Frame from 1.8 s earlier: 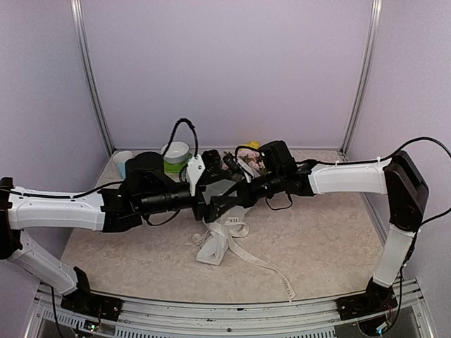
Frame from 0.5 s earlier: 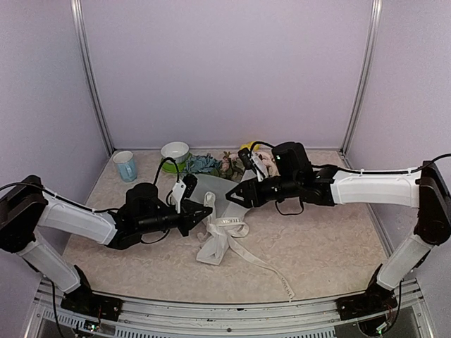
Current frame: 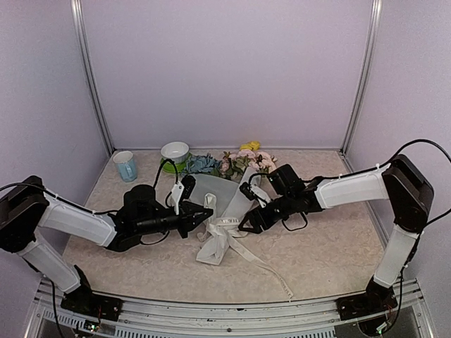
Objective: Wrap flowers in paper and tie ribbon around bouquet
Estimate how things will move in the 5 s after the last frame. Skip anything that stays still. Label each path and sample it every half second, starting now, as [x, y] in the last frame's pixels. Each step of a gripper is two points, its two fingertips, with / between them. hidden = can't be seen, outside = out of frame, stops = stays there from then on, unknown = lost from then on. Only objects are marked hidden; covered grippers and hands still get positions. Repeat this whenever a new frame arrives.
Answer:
robot's left gripper: [212, 211]/[212, 211] [212, 211]/[212, 211] [216, 213]/[216, 213] [216, 216]/[216, 216] [216, 215]/[216, 215] [216, 215]/[216, 215] [216, 215]/[216, 215] [216, 215]/[216, 215] [215, 215]/[215, 216] [215, 220]/[215, 221] [215, 221]/[215, 221]
robot's right gripper: [240, 228]/[250, 221] [241, 224]/[241, 224] [231, 244]/[232, 242] [246, 233]/[249, 228] [232, 237]/[233, 237] [231, 242]/[233, 240] [231, 246]/[236, 241] [234, 246]/[234, 246] [226, 247]/[226, 246] [227, 257]/[228, 255] [233, 241]/[234, 240]

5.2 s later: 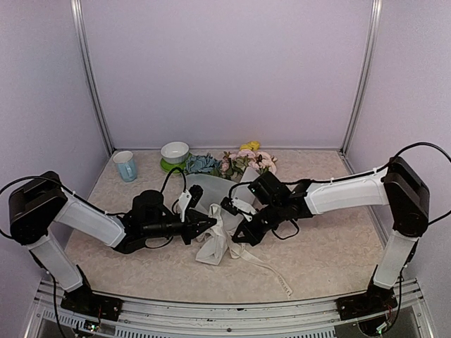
robot's right gripper: [234, 240]/[234, 240] [233, 244]/[234, 243] [224, 251]/[228, 244] [225, 247]/[225, 246] [226, 241]/[227, 241] [225, 241]/[226, 238] [221, 240]/[223, 236] [219, 244]/[220, 239] [224, 249]/[226, 242] [223, 254]/[227, 247] [227, 244]/[228, 243]

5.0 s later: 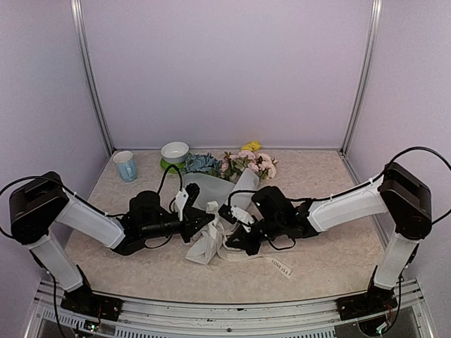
robot's right gripper: [227, 244]/[228, 243] [228, 234]/[228, 234] [222, 261]/[223, 254] [235, 252]/[237, 246] [229, 250]/[229, 249] [224, 253]/[226, 250] [219, 254]/[220, 247] [216, 260]/[218, 250] [219, 251]/[220, 250] [214, 258]/[218, 247] [211, 252]/[215, 245]

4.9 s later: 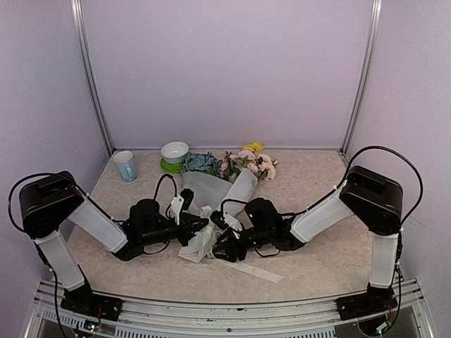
cream printed ribbon: [229, 249] [230, 250] [230, 251] [230, 250] [227, 244] [218, 234] [210, 232] [207, 232] [204, 232] [202, 232] [200, 230]
robot's left gripper: [207, 221]/[207, 221] [211, 225]/[211, 225] [210, 223]/[211, 224] [209, 223]/[209, 224] [205, 220]/[205, 221] [196, 220]/[197, 220] [185, 220]/[185, 220] [176, 221]/[176, 221] [177, 221]/[177, 221] [179, 223]/[179, 223] [180, 220]/[180, 220]
robot's right gripper: [211, 255]/[215, 244] [214, 248]/[214, 248] [222, 246]/[222, 245] [226, 244]/[226, 244] [228, 232]/[228, 232] [237, 217]/[237, 217] [241, 222]/[241, 222] [249, 233]/[249, 233] [245, 229]/[252, 227] [225, 254]/[235, 248] [221, 254]/[222, 254]

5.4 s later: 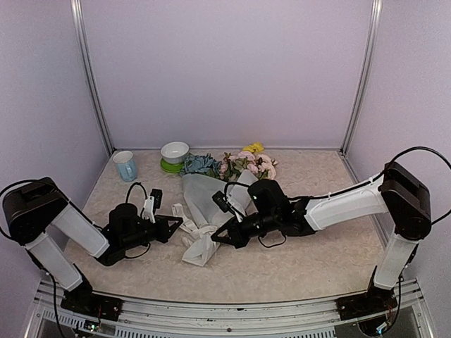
cream printed ribbon: [199, 228] [197, 227] [193, 229] [196, 229] [197, 230] [197, 229] [198, 228] [198, 227] [199, 227] [200, 227] [209, 232]
robot's left gripper: [181, 220]/[182, 220] [181, 220]/[181, 220] [180, 219]/[180, 219] [180, 218]/[180, 218] [179, 220]/[180, 220] [180, 218]/[181, 218] [180, 217]/[180, 217] [169, 216]/[169, 216] [170, 218]/[171, 218] [152, 196]/[166, 194] [180, 239]/[185, 241]
robot's right gripper: [212, 239]/[213, 239] [193, 227]/[193, 227] [172, 243]/[177, 236] [244, 218]/[252, 215] [230, 237]/[237, 236] [223, 237]/[229, 235] [227, 235]/[227, 235] [236, 241]/[236, 241] [236, 238]/[236, 238] [236, 236]/[245, 231] [233, 218]/[244, 213]

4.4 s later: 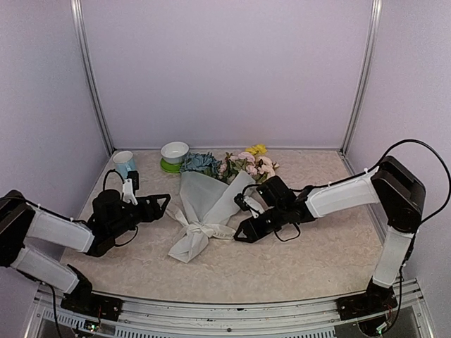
paper-wrapped flower bouquet: [219, 192] [222, 195] [225, 197] [228, 199] stops
cream printed ribbon: [199, 227] [208, 231] [216, 236] [225, 241] [225, 241] [224, 241] [221, 242] [218, 245] [217, 246] [218, 246] [219, 241]
robot's left gripper: [155, 198]/[169, 196] [173, 231]/[178, 233] [218, 252]/[222, 258] [204, 246]/[210, 259] [203, 259]/[208, 267] [204, 260]/[204, 261] [181, 258]/[181, 259] [173, 269]/[179, 271] [162, 235]/[181, 239] [185, 229]/[197, 234] [190, 215]/[190, 215]
robot's right gripper: [235, 238]/[244, 234] [232, 218]/[244, 214] [242, 222]/[253, 217] [239, 212]/[251, 206] [243, 218]/[253, 213] [244, 221]/[255, 215] [249, 222]/[260, 217] [251, 234]/[258, 231] [249, 223]/[257, 222] [249, 228]/[250, 228] [254, 224]/[254, 224]

